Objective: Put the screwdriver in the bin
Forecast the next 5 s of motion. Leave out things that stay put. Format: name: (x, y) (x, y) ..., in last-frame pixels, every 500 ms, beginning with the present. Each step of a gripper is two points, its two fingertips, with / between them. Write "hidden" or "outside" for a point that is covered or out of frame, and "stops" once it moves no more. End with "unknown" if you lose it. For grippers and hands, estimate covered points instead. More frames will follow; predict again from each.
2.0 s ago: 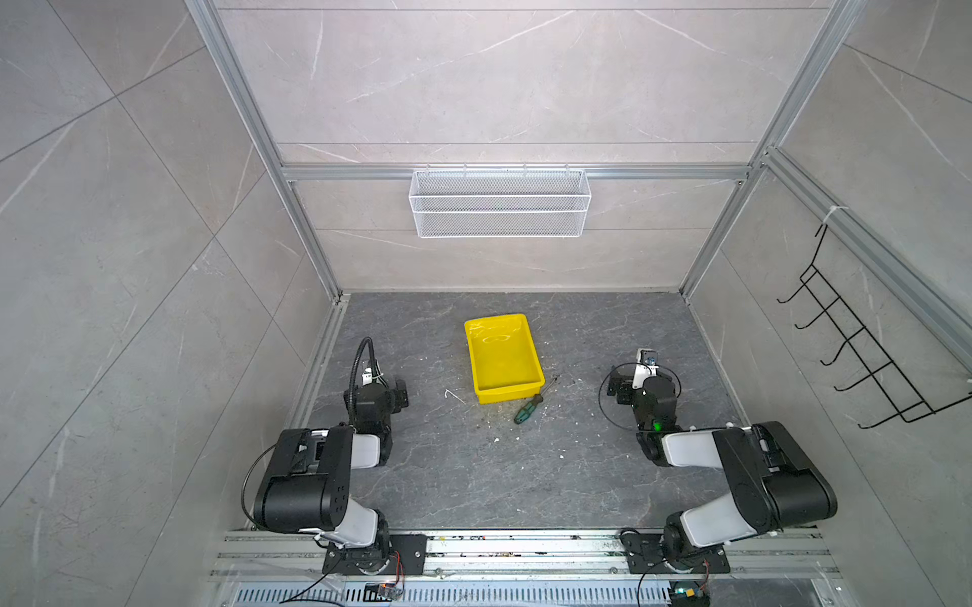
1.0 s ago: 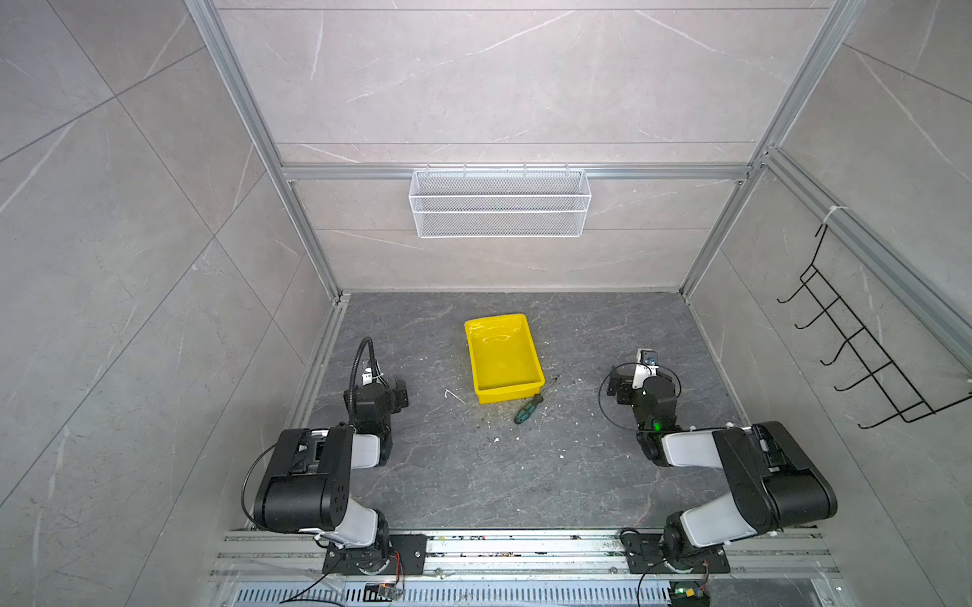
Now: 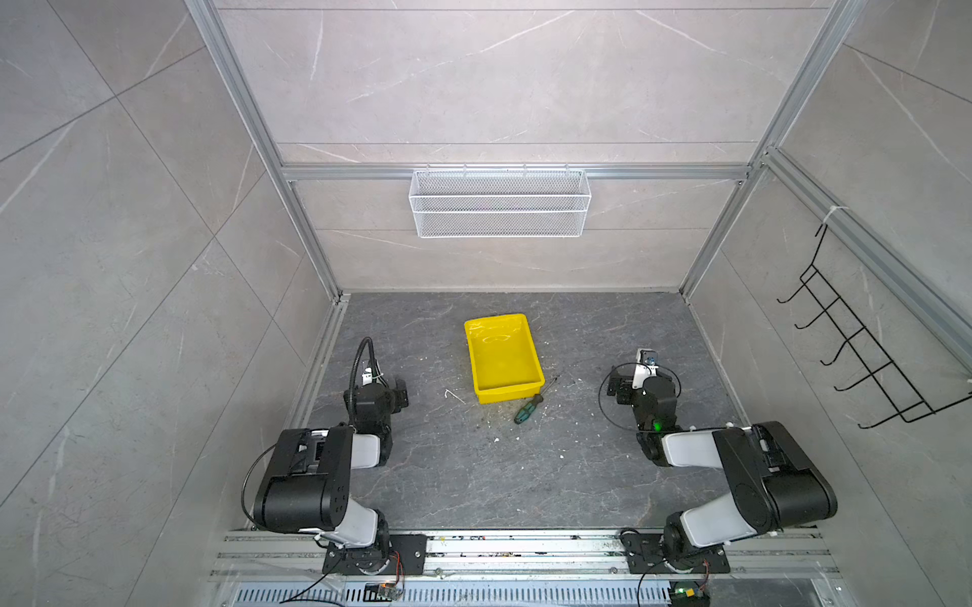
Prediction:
yellow plastic bin: (504, 358) (504, 358) (504, 358) (504, 358) (504, 358) (504, 358) (504, 358) (489, 344) stops
robot's left gripper: (358, 385)/(395, 378) (367, 368)/(403, 365) (444, 334)/(477, 334) (428, 353)/(462, 348) (415, 360)/(451, 352) (396, 370)/(432, 357) (412, 363)/(447, 354) (394, 371)/(429, 357) stops
robot's right gripper: (614, 367)/(650, 368) (640, 346)/(683, 348) (646, 378)/(682, 401) (587, 393)/(615, 410) (536, 396)/(555, 406) (528, 404)/(538, 412) (523, 403)/(533, 412) (529, 405)/(533, 409) (522, 398)/(538, 405) (519, 409)/(535, 416) (526, 410)/(536, 414)

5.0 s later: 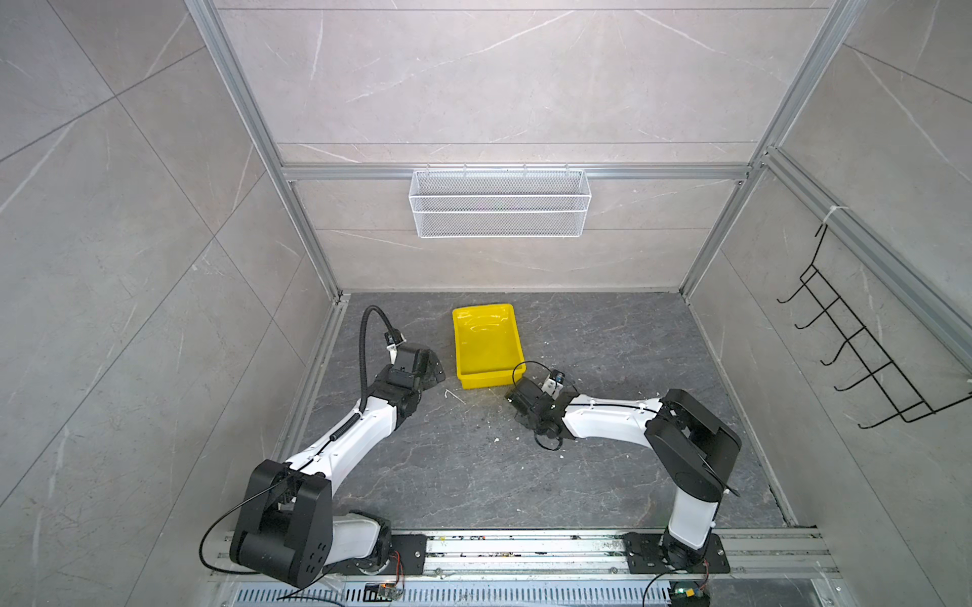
yellow plastic bin: (489, 344) (489, 344) (489, 344) (489, 344) (489, 344) (494, 357) stops
robot's left gripper: (397, 374)/(432, 359) (402, 375)/(436, 360) (396, 390)/(427, 370) (389, 390)/(420, 368) (387, 394)/(417, 370) (387, 395)/(417, 371) (387, 395)/(417, 372) (387, 395)/(417, 372) (388, 393)/(418, 370) (391, 390)/(421, 368) (395, 386)/(426, 367)
robot's right gripper: (526, 410)/(536, 414) (548, 415)/(558, 420) (569, 410)/(580, 412) (507, 342)/(518, 341) (475, 329)/(485, 329) (491, 369)/(501, 370) (493, 370)/(505, 371) (503, 342)/(538, 342) (630, 373)/(670, 378) (619, 367)/(655, 370) (611, 374)/(647, 373)

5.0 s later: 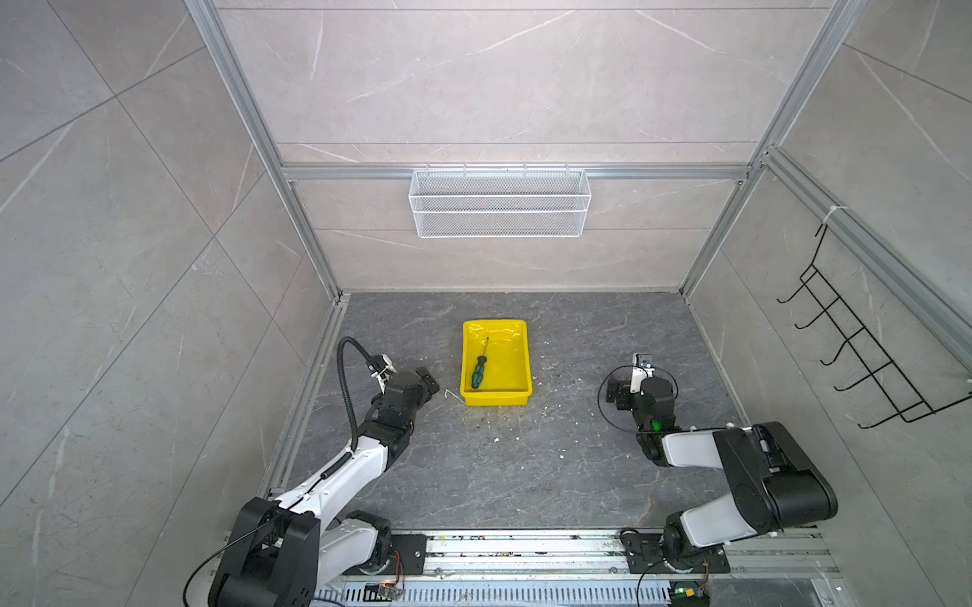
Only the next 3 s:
robot's left gripper: (394, 387)/(425, 367) (388, 373)/(424, 359) (367, 375)/(407, 369) (365, 382)/(402, 376) (363, 391)/(401, 387) (364, 387)/(401, 383) (363, 381)/(400, 377)

